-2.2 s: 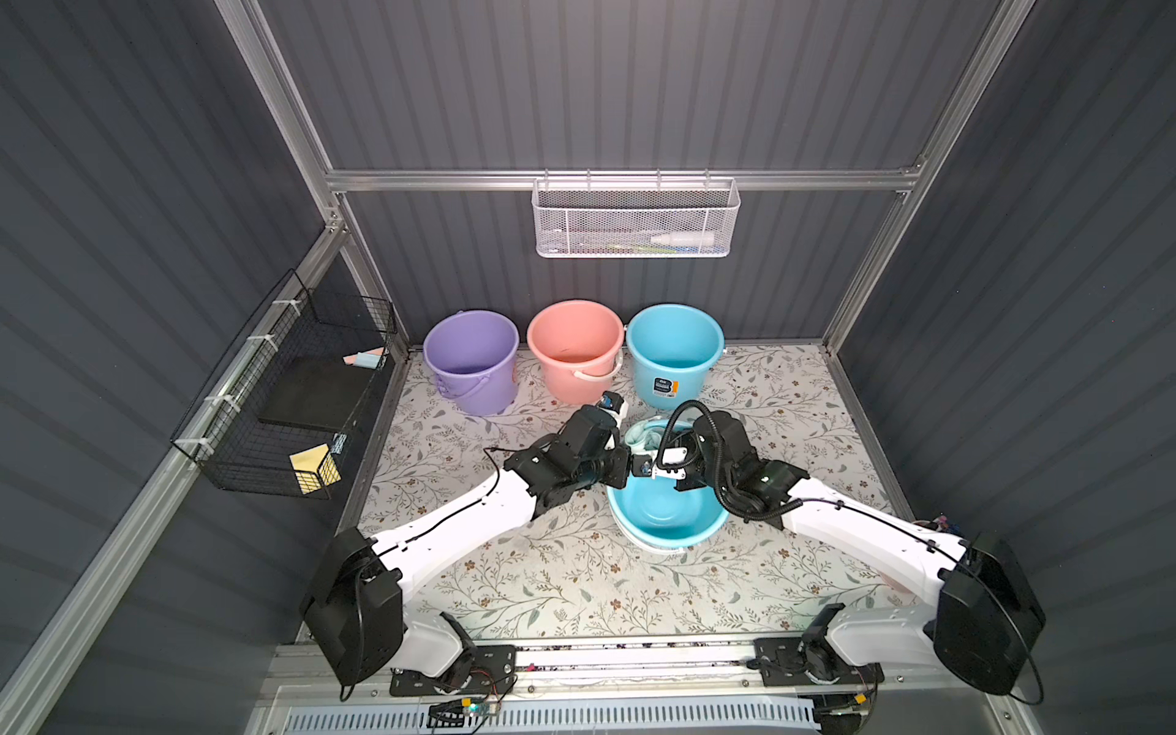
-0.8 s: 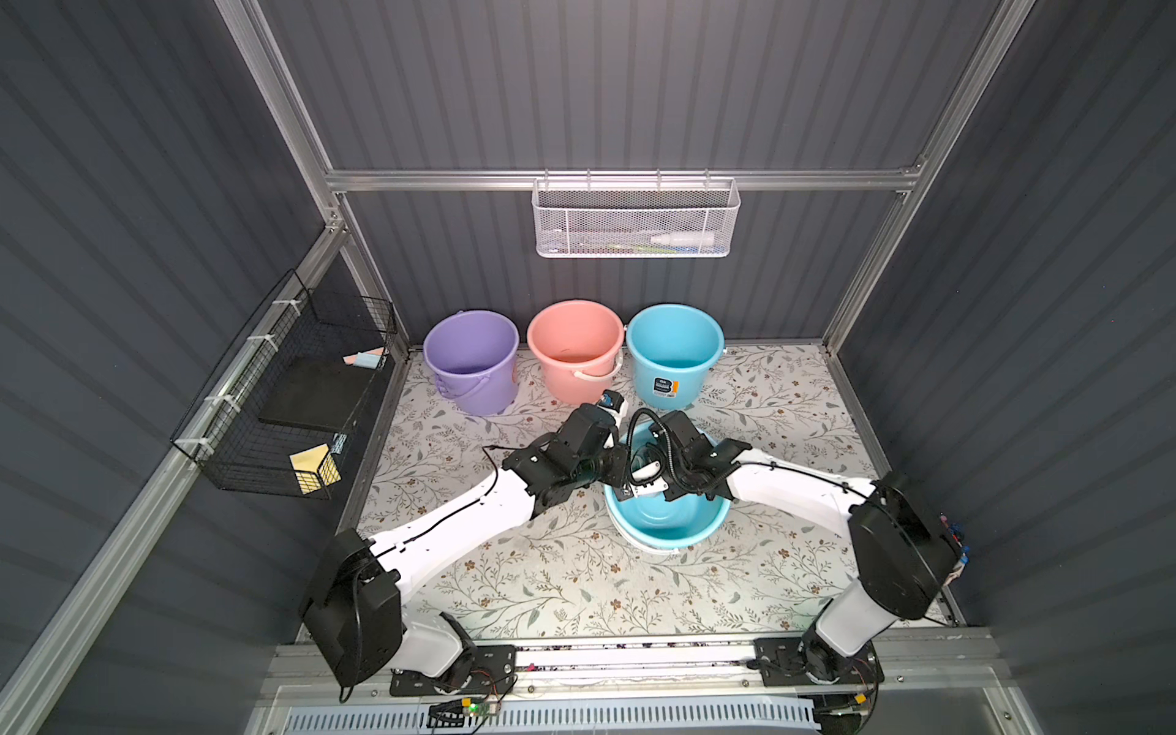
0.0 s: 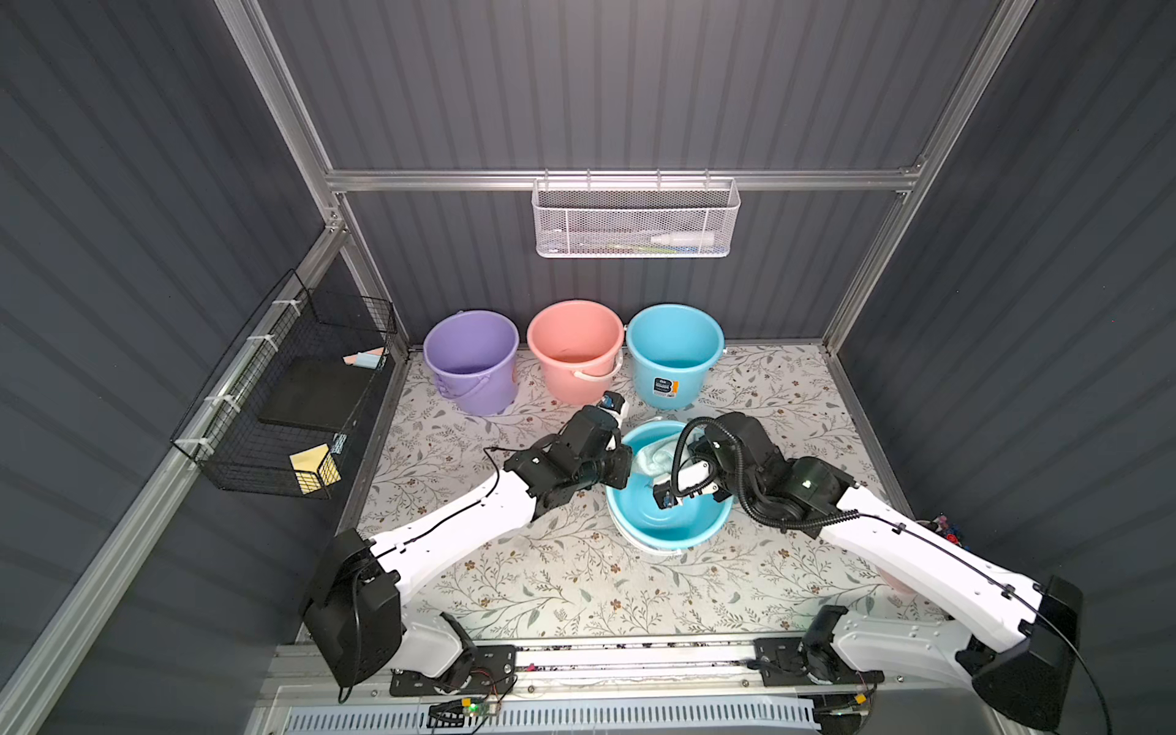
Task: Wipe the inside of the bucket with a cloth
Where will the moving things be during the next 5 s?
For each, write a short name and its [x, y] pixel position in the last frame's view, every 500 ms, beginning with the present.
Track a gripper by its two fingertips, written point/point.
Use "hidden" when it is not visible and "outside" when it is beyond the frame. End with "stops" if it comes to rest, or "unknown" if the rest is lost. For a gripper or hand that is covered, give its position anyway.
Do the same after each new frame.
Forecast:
pale mint cloth: [658, 458] [660, 467] [654, 483] [647, 494] [646, 480] [645, 464] [643, 458] [667, 482] [662, 519] [614, 522] [629, 499]
robot's right gripper: [695, 450]/[693, 447] [694, 443]/[693, 440] [680, 463]/[678, 461] [666, 486]/[665, 484] [667, 477]/[666, 474] [658, 446]/[657, 444] [647, 431]/[646, 429] [706, 450]/[705, 447] [711, 521]/[709, 518] [636, 506]/[635, 503] [634, 448]/[634, 446]

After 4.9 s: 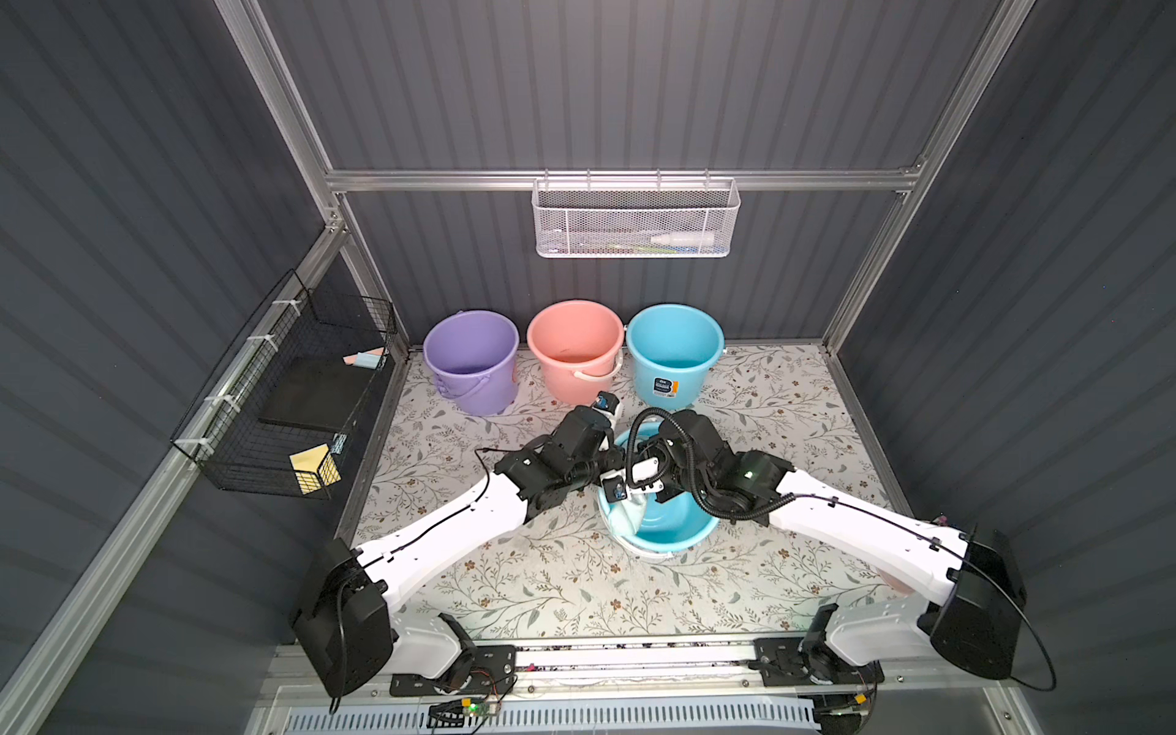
blue bucket with white handle: [660, 491] [660, 485] [661, 490] [661, 492] [660, 491] [658, 489] [661, 490] [674, 487] [702, 461] [740, 424] [779, 400]
pale mint cloth: [625, 507] [645, 467] [670, 515] [639, 533] [626, 509] [644, 483] [672, 486] [682, 518] [685, 479] [727, 378] [747, 323]
robot's left gripper: [618, 455]/[624, 457] [615, 453]/[621, 454] [616, 454]/[621, 456] [617, 455]/[622, 457] [619, 457]/[624, 459] [612, 452]/[617, 454] [617, 457]/[623, 458] [626, 453]/[631, 454] [646, 440]/[652, 440] [679, 415]/[684, 414] [739, 383]/[744, 382]
robot's right gripper: [633, 458]/[632, 455] [670, 430]/[669, 428] [713, 488]/[712, 485] [667, 523]/[666, 520] [630, 471]/[629, 468] [642, 432]/[642, 429] [702, 449]/[702, 446] [715, 512]/[715, 509] [704, 475]/[705, 472] [765, 354]/[769, 352] [768, 319]/[771, 316]

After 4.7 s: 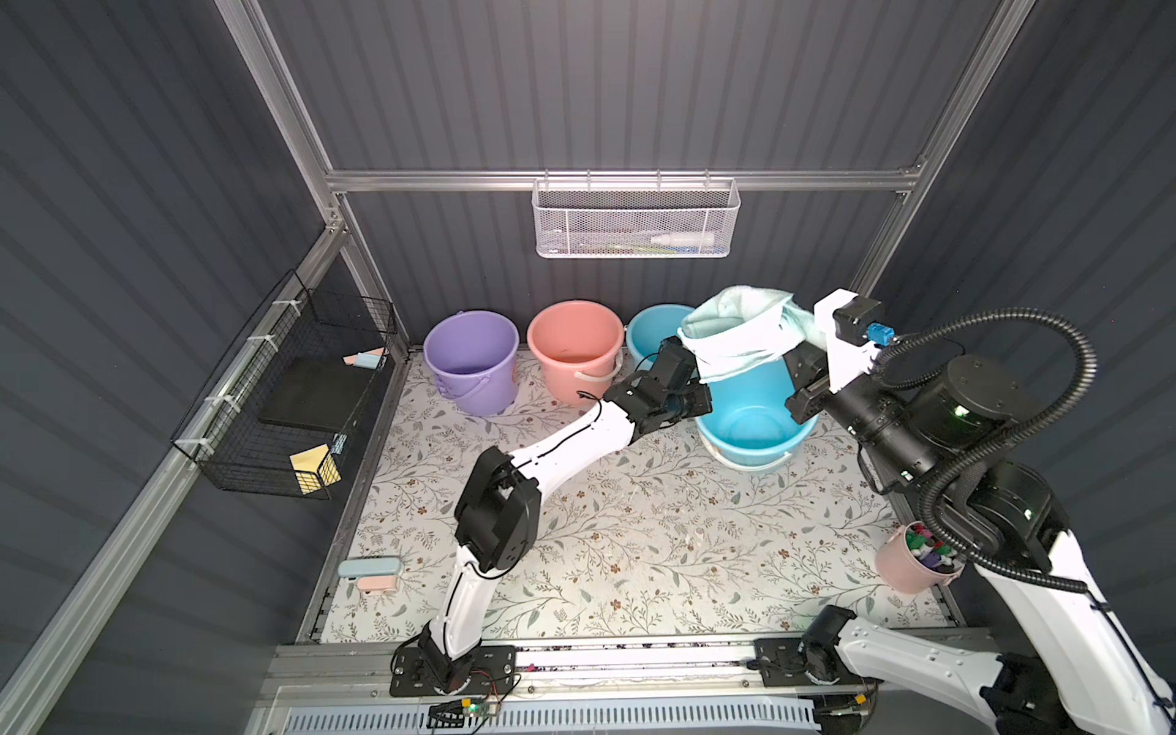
blue bucket with white handle: [757, 406] [797, 395] [794, 402] [801, 399] [806, 399] stops
robot's left gripper: [705, 397]/[710, 396] [750, 382]/[755, 381] [746, 396]/[754, 393] [762, 391]/[779, 385] [763, 384]/[788, 376] [714, 344]/[740, 332] [642, 343]/[666, 323] [630, 359]/[652, 339] [627, 363]/[646, 346] [635, 361]/[644, 353] [634, 368]/[639, 365]

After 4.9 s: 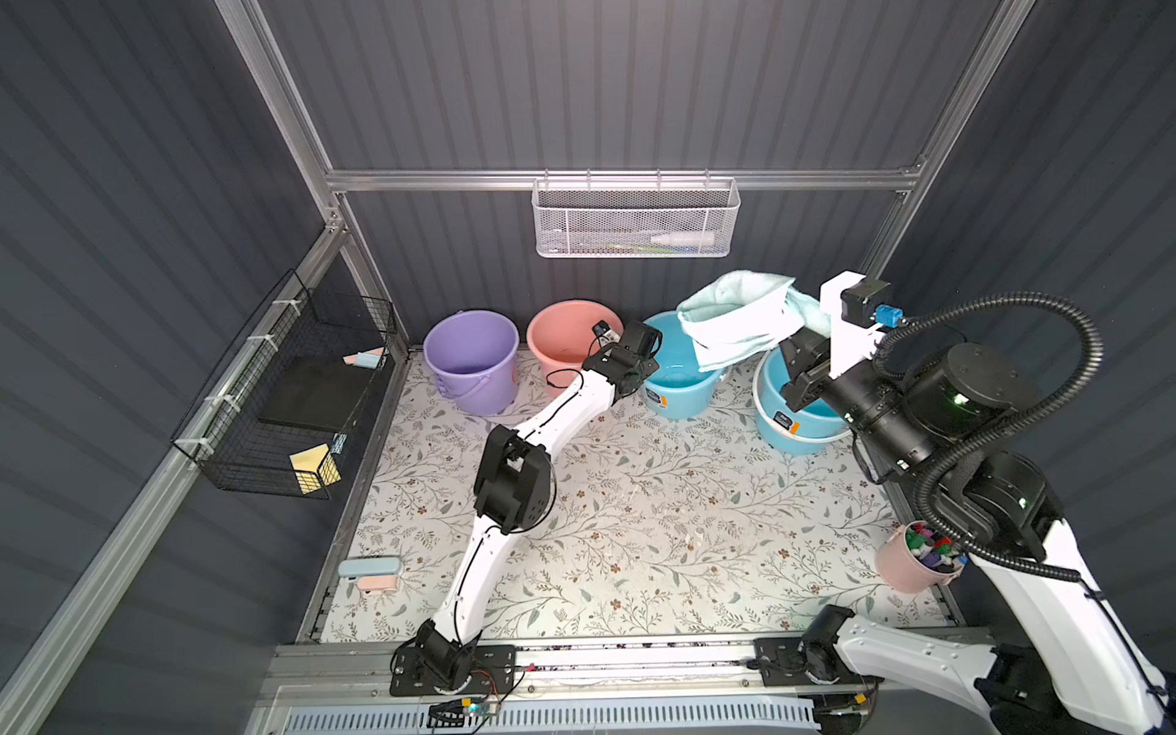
blue bucket with white handle: [684, 364] [685, 390] [668, 420] [650, 450] [648, 467] stops
pale mint cloth: [742, 318] [739, 334] [725, 364] [679, 412] [639, 452] [627, 472] [628, 482] [638, 493] [637, 492] [631, 483] [631, 473]
robot's left gripper: [635, 366]/[640, 363] [643, 372]/[649, 370] [613, 405]/[620, 404] [599, 433]/[605, 433] [597, 449]/[604, 449] [600, 452]/[607, 452] [599, 450]/[605, 449] [604, 454]/[611, 454] [602, 463]/[609, 464] [598, 456]/[605, 456] [604, 451]/[611, 451]
robot's right gripper: [768, 314]/[771, 312] [760, 325]/[764, 323] [753, 371]/[756, 370] [705, 435]/[708, 434] [661, 470]/[664, 469] [634, 503]/[636, 502] [632, 484]/[634, 483] [670, 479]/[671, 476] [667, 521]/[667, 519] [622, 515]/[623, 514] [627, 477]/[628, 476]

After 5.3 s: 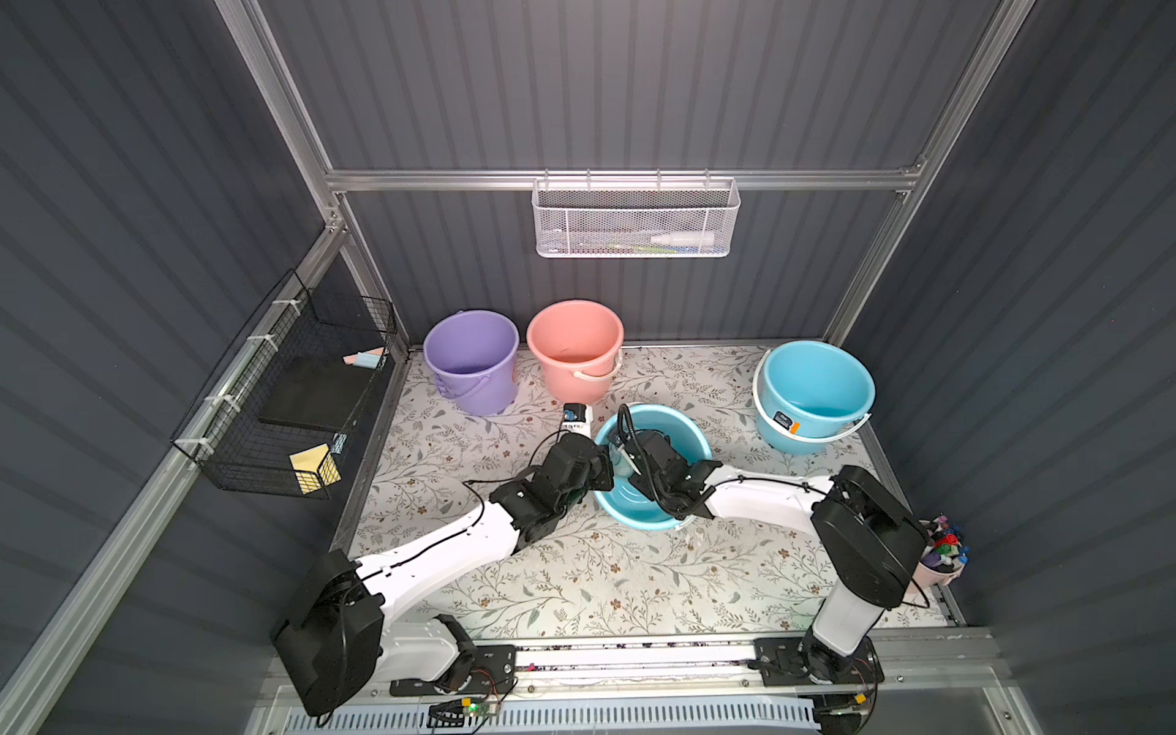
blue bucket with white handle: [652, 467] [658, 481] [657, 478] [655, 475] [654, 472] [653, 466] [653, 473] [660, 488] [662, 494] [656, 483] [654, 471]
pale mint cloth: [632, 467] [647, 487] [643, 484] [638, 481] [634, 478] [635, 464] [638, 475] [648, 499] [648, 511] [633, 488] [635, 467]
robot's right gripper: [645, 458]/[646, 456] [676, 474]/[676, 472] [670, 529]/[671, 527] [640, 520]/[641, 519] [631, 496]/[632, 495] [632, 461]/[634, 459] [659, 442]/[659, 440] [691, 505]/[691, 502] [657, 524]/[657, 521] [628, 500]/[629, 498] [626, 459]/[628, 458]

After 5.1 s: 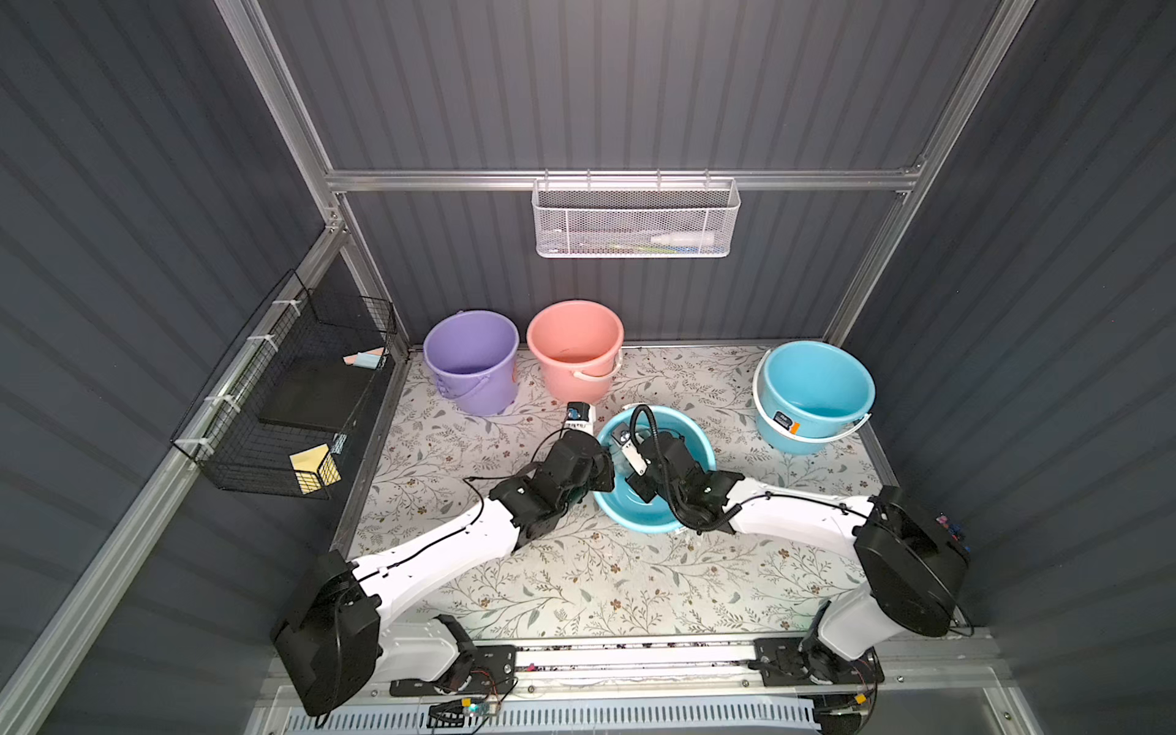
blue bucket with white handle: [654, 469] [660, 480] [664, 488] [666, 489] [665, 490] stops
pale mint cloth: [636, 463] [647, 478] [652, 490] [650, 481] [650, 464] [644, 487] [644, 498] [656, 495] [665, 503] [671, 518] [663, 522]
robot's right gripper: [632, 455]/[634, 453] [664, 452]/[665, 449] [680, 500]/[681, 497] [675, 464]/[676, 461] [676, 438]/[677, 435] [664, 457]/[663, 454] [662, 466]/[661, 464] [681, 455]/[681, 453] [700, 451]/[699, 448] [699, 477]/[699, 474] [692, 491]/[692, 488]

